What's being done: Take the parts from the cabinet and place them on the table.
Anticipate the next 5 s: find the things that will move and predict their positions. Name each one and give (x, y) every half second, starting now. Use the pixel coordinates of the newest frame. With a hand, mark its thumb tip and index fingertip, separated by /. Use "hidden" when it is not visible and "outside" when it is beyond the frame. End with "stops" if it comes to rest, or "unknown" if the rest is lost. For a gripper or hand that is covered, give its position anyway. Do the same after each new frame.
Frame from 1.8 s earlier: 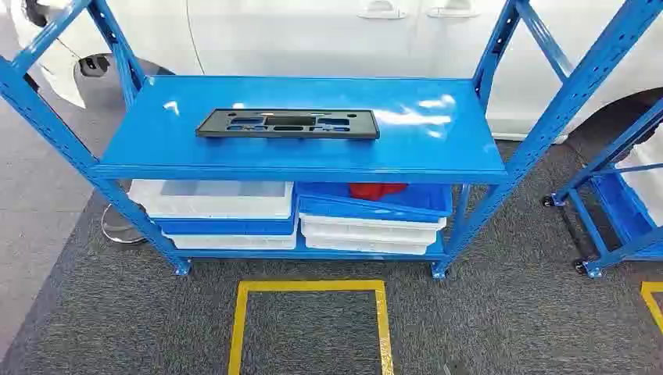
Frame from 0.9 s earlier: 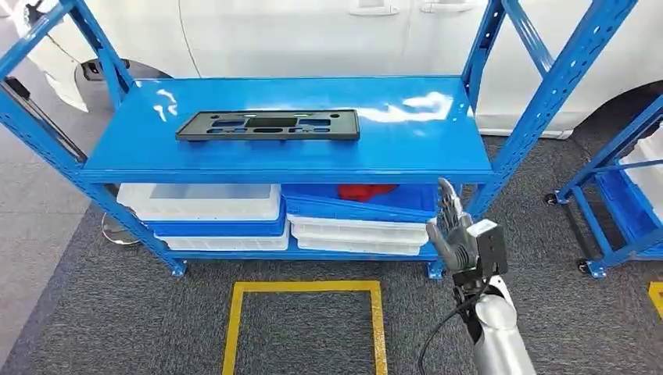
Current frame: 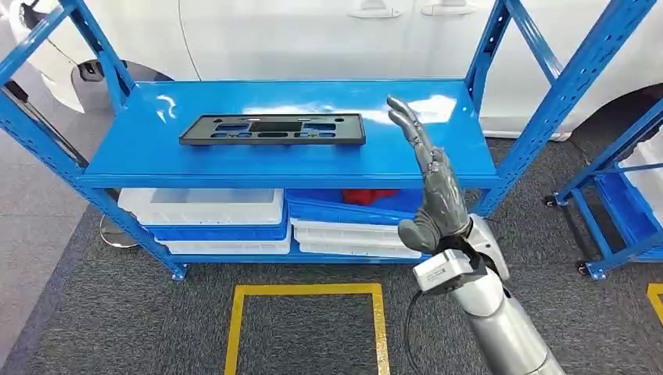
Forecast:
black plastic license plate holder: (273, 129) (295, 141) (298, 162) (301, 183) (291, 202) (302, 211) (299, 221) (296, 229) (297, 231) (298, 234) (289, 235)
right robot hand: (402, 227)/(390, 98) (395, 230)/(381, 106) (393, 232)/(376, 109) (391, 233)/(371, 112) (392, 238)/(371, 122) (364, 249)/(366, 134) (319, 267)/(302, 179) (277, 280)/(245, 214) (253, 272)/(218, 210) (255, 267)/(218, 212) (265, 268)/(230, 213)

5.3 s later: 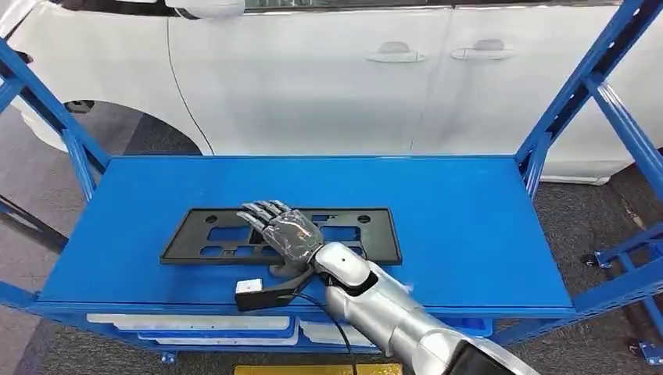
black plastic license plate holder: (282, 236) (301, 220) (290, 209) (279, 198) (325, 94) (438, 130) (376, 157) (331, 175) (317, 198) (322, 209) (336, 204)
right robot hand: (271, 269)/(238, 213) (302, 247)/(276, 201) (302, 235)/(282, 198) (302, 224)/(289, 194) (335, 167)/(363, 149) (403, 244)/(442, 219) (368, 289)/(405, 252) (340, 299)/(373, 259) (335, 317)/(363, 278) (342, 324)/(370, 287) (351, 322)/(379, 284)

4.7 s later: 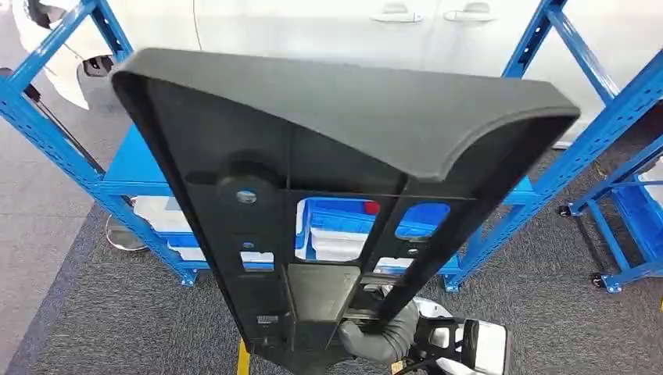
black plastic license plate holder: (327, 211) (342, 199) (341, 203) (340, 207) (321, 199) (293, 171) (310, 158) (324, 152) (323, 151) (334, 154) (343, 156)
right robot hand: (347, 325)/(375, 289) (353, 320)/(381, 281) (354, 320)/(376, 288) (354, 319)/(372, 296) (344, 311)/(365, 282) (328, 287)/(358, 245) (333, 279)/(361, 240) (339, 276)/(366, 239) (340, 273)/(369, 239) (346, 277)/(376, 242) (352, 280)/(382, 244)

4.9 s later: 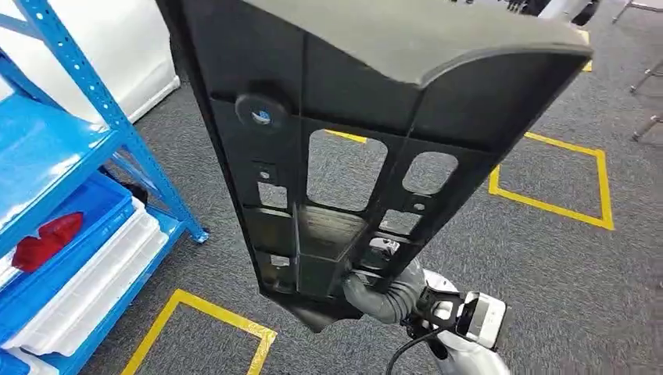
black plastic license plate holder: (342, 155) (347, 156) (351, 157) (349, 149) (354, 140) (355, 139) (358, 144) (355, 140) (355, 135) (354, 128) (351, 123)
right robot hand: (351, 280)/(381, 243) (355, 280)/(385, 244) (359, 281)/(388, 245) (357, 272)/(386, 236) (358, 266)/(390, 229) (358, 265)/(391, 228) (362, 268)/(394, 231) (362, 264)/(393, 227) (362, 260)/(393, 223) (361, 254)/(391, 218) (359, 249)/(389, 214)

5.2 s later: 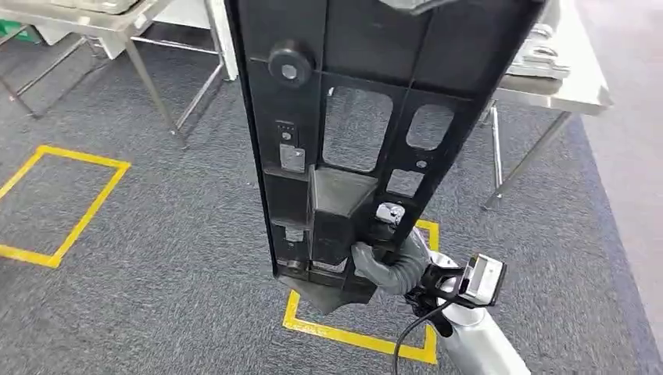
black plastic license plate holder: (350, 122) (345, 113) (340, 110) (338, 111) (330, 115) (319, 120) (337, 111) (339, 111) (345, 110) stops
right robot hand: (359, 247)/(388, 212) (353, 239)/(382, 203) (350, 237)/(380, 201) (347, 238)/(377, 203) (345, 240)/(374, 206) (339, 239)/(366, 206) (347, 237)/(377, 203) stops

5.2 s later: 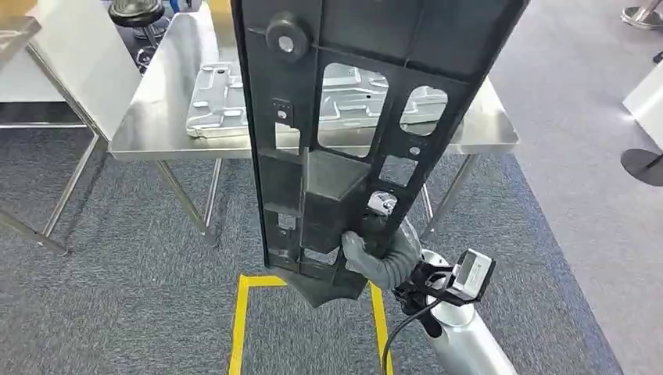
black plastic license plate holder: (346, 106) (346, 104) (365, 105) (389, 107) (412, 109) (413, 107) (402, 106) (402, 108) (416, 93) (437, 37) (406, 12)
right robot hand: (350, 235)/(381, 202) (348, 234)/(380, 201) (355, 232)/(391, 200) (367, 231)/(408, 200) (383, 231)/(429, 201) (384, 229)/(431, 200) (379, 227)/(420, 198) (380, 224)/(420, 196) (392, 214)/(438, 185) (421, 136)/(477, 102) (418, 50)/(456, 21)

